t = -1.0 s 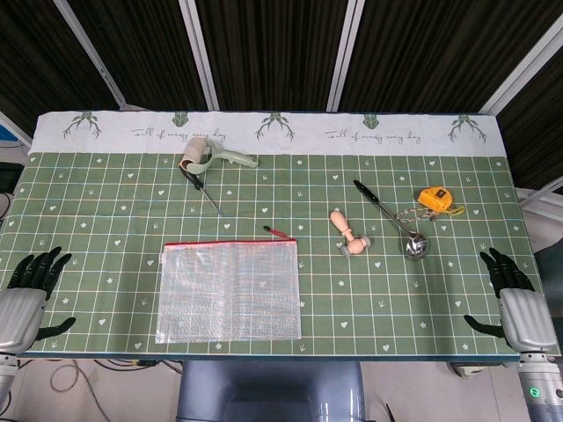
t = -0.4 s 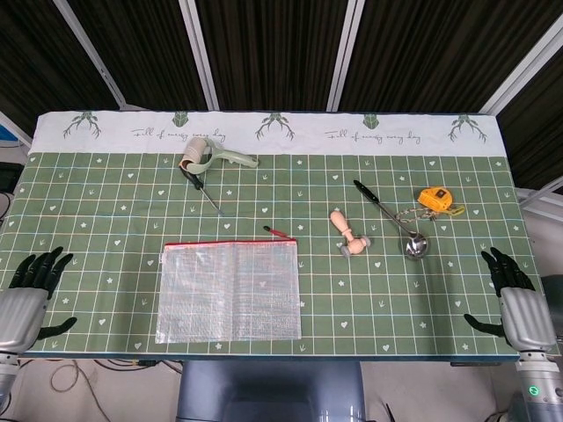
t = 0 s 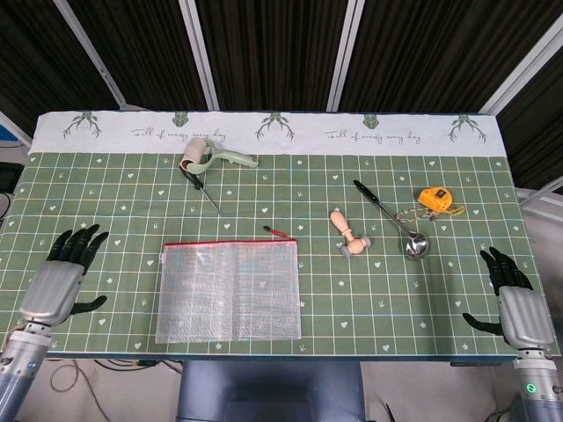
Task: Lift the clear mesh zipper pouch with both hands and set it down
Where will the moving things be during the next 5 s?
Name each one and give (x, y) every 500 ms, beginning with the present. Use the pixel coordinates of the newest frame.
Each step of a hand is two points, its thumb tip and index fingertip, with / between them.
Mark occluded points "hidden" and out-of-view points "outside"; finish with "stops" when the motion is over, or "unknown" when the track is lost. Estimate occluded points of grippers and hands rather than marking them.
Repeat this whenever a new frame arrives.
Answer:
clear mesh pouch with red zipper: (230, 291) (230, 291) (230, 291) (230, 291) (230, 291) (230, 291) (230, 291) (230, 291) (230, 291) (249, 278) (264, 271)
left robot hand: (106, 298)/(108, 233) (188, 256)/(201, 207) (245, 241)/(258, 207) (268, 230)/(277, 209) (276, 229)/(283, 218) (275, 229)/(282, 220) (272, 228)/(278, 221) (272, 228)/(276, 223) (287, 221)/(291, 216) (311, 208)/(316, 203) (328, 203)/(333, 196)
right robot hand: (463, 314)/(480, 251) (462, 314)/(480, 251) (462, 315)/(481, 252) (463, 315)/(483, 253) (464, 315)/(486, 253) (464, 315)/(486, 253) (464, 315)/(486, 254) (463, 316)/(485, 254) (461, 316)/(482, 255) (442, 304)/(464, 242) (405, 276)/(418, 237)

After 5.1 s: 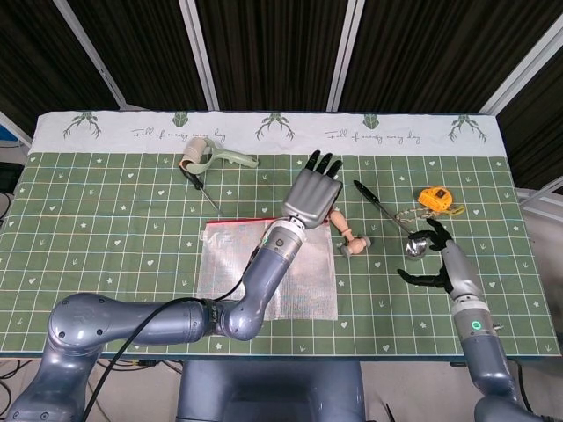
clear mesh pouch with red zipper: (267, 270) (272, 267) (277, 264) (278, 264) (277, 264) (276, 265) (280, 260) (287, 253) (291, 240) (291, 224) (290, 216)
left robot hand: (332, 201)/(337, 195) (336, 200)/(340, 194) (339, 199)/(342, 193) (339, 198)/(342, 193) (337, 198)/(340, 192) (333, 197)/(336, 192) (311, 198)/(314, 193) (288, 196)/(290, 191) (265, 190)/(267, 184) (222, 179)/(223, 173) (186, 172)/(187, 167)
right robot hand: (398, 270)/(409, 236) (350, 246)/(362, 225) (329, 229)/(341, 217) (328, 226)/(337, 218) (330, 221)/(334, 216) (328, 220)/(333, 216) (326, 214)/(331, 210) (328, 207)/(334, 203) (339, 199)/(345, 195) (357, 194)/(363, 190) (367, 193)/(373, 189)

